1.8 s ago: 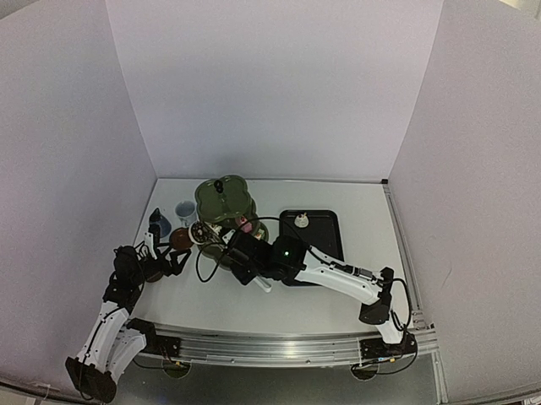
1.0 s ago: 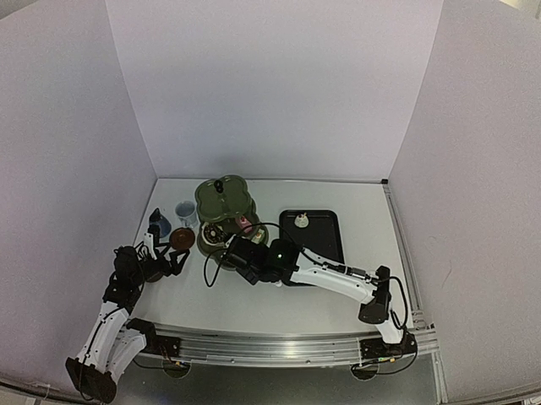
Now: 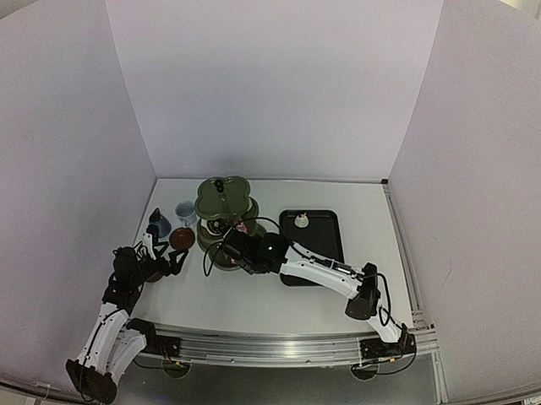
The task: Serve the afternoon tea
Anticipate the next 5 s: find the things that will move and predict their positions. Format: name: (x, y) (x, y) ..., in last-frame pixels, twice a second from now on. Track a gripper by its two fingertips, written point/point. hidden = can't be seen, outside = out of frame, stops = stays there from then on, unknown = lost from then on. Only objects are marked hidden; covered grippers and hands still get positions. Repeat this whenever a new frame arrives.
chocolate sprinkled donut: (216, 225) (215, 224) (217, 228) (230, 227) (236, 227) (231, 228) (227, 228) stops
metal tongs: (241, 247) (241, 246) (245, 251) (260, 252) (264, 251) (260, 251) (254, 252) stops
left gripper: (170, 244)/(188, 251) (170, 244)/(188, 251) (170, 244)/(188, 251) (170, 245)/(188, 251) (174, 246)/(190, 255) (182, 246)/(193, 261) (191, 242)/(195, 257) (199, 235)/(198, 250) (200, 218)/(197, 232) (203, 164)/(213, 182) (216, 165)/(229, 179)
right gripper: (241, 256)/(249, 249) (240, 254)/(248, 247) (245, 259)/(253, 252) (260, 260)/(267, 252) (263, 259)/(271, 251) (260, 259)/(267, 252) (254, 260)/(262, 253) stops

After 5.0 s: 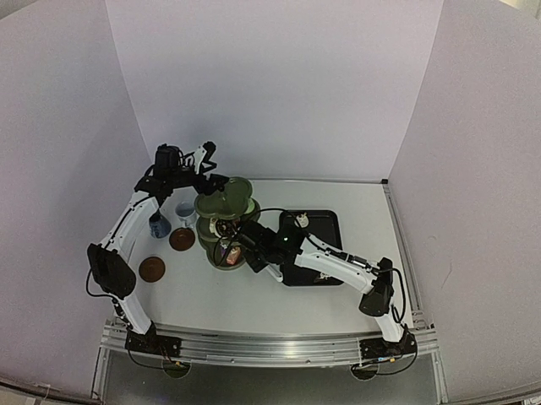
chocolate sprinkled donut: (224, 228) (223, 228) (223, 228) (220, 227) (215, 226) (213, 228) (213, 230) (216, 220) (217, 221) (221, 223) (220, 224)
metal tongs: (250, 251) (250, 251) (250, 251) (247, 251) (243, 251) (240, 254) (240, 254) (239, 246) (240, 247) stops
left gripper: (216, 165)/(229, 179) (219, 172)/(228, 181) (223, 175)/(229, 181) stops
right gripper: (250, 260)/(258, 253) (250, 260)/(258, 253) (250, 260)/(258, 253) (248, 260)/(255, 253) (243, 261)/(251, 254) (241, 263)/(250, 256) (240, 264)/(249, 257) (239, 255)/(248, 248) (240, 257)/(249, 250) (244, 258)/(253, 251) (244, 257)/(254, 249)

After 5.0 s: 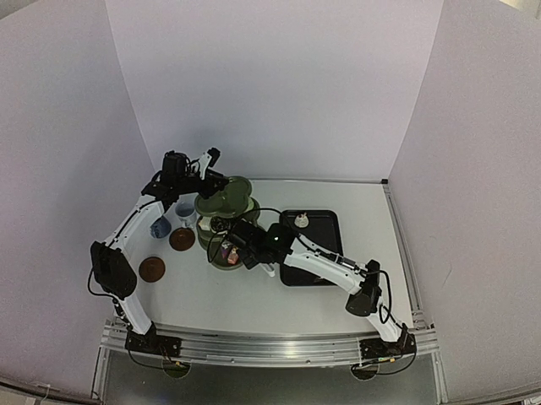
metal tongs: (244, 247) (244, 246) (258, 248) (284, 252) (314, 239) (312, 238) (309, 242) stops
left gripper: (224, 176)/(229, 181) (224, 176)/(229, 181) (223, 179)/(229, 186) (207, 167)/(222, 179) (167, 170)/(186, 183) (156, 220)/(169, 229) (152, 233)/(168, 239) stops
right gripper: (244, 256)/(254, 249) (243, 256)/(255, 247) (256, 257)/(268, 248) (281, 261)/(294, 254) (312, 249)/(326, 245) (310, 248)/(325, 245) (305, 252)/(320, 249) (302, 251)/(317, 248) (301, 250)/(313, 247) (301, 248)/(312, 246) (304, 246)/(315, 243)

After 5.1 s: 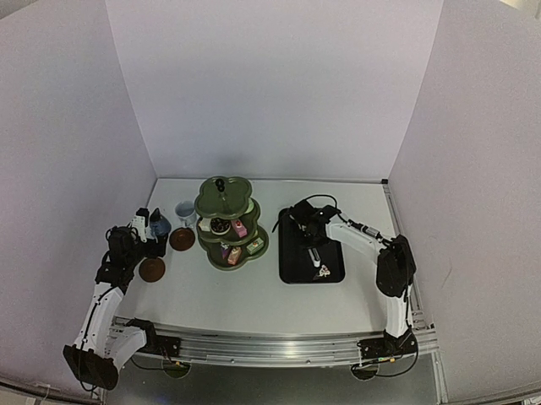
metal tongs: (307, 239) (290, 229) (273, 220) (265, 213) (260, 214) (264, 211) (306, 203) (334, 261) (340, 278) (336, 276) (332, 272)
left gripper: (151, 231)/(167, 236) (153, 234)/(169, 240) (155, 238)/(171, 243) (156, 239)/(172, 245) (156, 239)/(172, 245) (156, 239)/(172, 245) (156, 239)/(172, 245) (158, 240)/(174, 246) stops
right gripper: (304, 246)/(315, 243) (290, 238)/(300, 234) (275, 231)/(284, 225) (269, 226)/(277, 219) (264, 226)/(272, 219) (266, 224)/(277, 216) (306, 218)/(320, 213) (331, 272)/(347, 269) (339, 289)/(354, 284) (334, 287)/(349, 283) (330, 283)/(345, 279)

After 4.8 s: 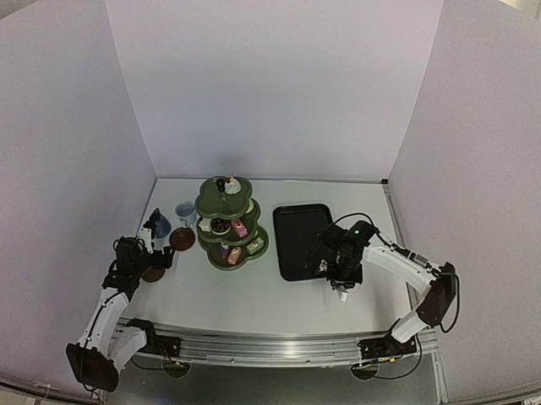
metal tongs: (333, 275) (330, 265) (330, 256) (330, 250) (330, 253) (331, 260) (330, 253) (327, 253) (330, 253) (335, 258) (337, 260)
right gripper: (330, 285)/(346, 282) (328, 278)/(342, 274) (326, 267)/(342, 266) (326, 261)/(341, 258) (328, 264)/(342, 262) (327, 268)/(342, 266) (327, 262)/(341, 258) (327, 260)/(336, 251) (332, 258)/(337, 249) (337, 262)/(340, 252) (339, 265)/(341, 255)

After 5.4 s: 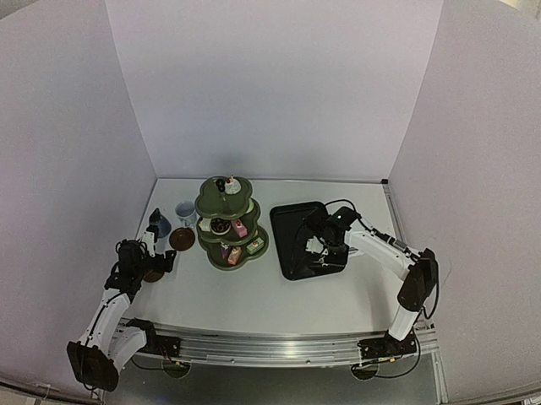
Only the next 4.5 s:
metal tongs: (334, 260) (331, 260) (328, 254) (311, 226) (274, 211) (250, 202) (248, 201) (246, 199) (254, 195) (308, 199)
chocolate cake wedge: (320, 263) (319, 264) (316, 259) (297, 231) (256, 213) (231, 202) (229, 201) (223, 201) stops
right gripper: (336, 264)/(337, 254) (333, 264)/(334, 254) (330, 257)/(330, 249) (315, 231)/(317, 223) (282, 217)/(284, 209) (261, 209)/(263, 200) (258, 208)/(260, 199) (257, 207)/(259, 197) (262, 206)/(268, 196) (307, 212)/(318, 206)

